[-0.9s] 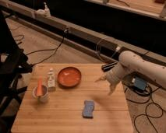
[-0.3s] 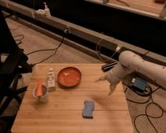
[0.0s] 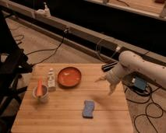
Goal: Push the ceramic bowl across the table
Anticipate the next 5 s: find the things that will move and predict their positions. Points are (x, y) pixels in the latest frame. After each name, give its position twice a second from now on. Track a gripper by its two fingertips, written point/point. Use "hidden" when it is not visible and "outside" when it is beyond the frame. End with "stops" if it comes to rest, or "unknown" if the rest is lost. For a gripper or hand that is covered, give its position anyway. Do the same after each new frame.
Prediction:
orange ceramic bowl: (69, 77) (69, 77) (69, 77) (69, 77) (69, 77) (69, 77) (67, 76) (64, 76) (61, 75) (57, 74) (53, 73)
small clear plastic bottle: (51, 80) (51, 80) (51, 80) (51, 80) (51, 80) (51, 80) (51, 80) (48, 80) (45, 80) (42, 80) (39, 79)
robot's right gripper: (108, 95)/(96, 83) (108, 95)/(96, 83) (105, 92)/(99, 86) (100, 85)/(99, 84) (90, 81)/(90, 80) (81, 81)/(81, 81) (81, 80)/(80, 80) (79, 81)/(79, 80) (75, 82)/(75, 81) (68, 82)/(68, 82) (63, 82)/(62, 82)

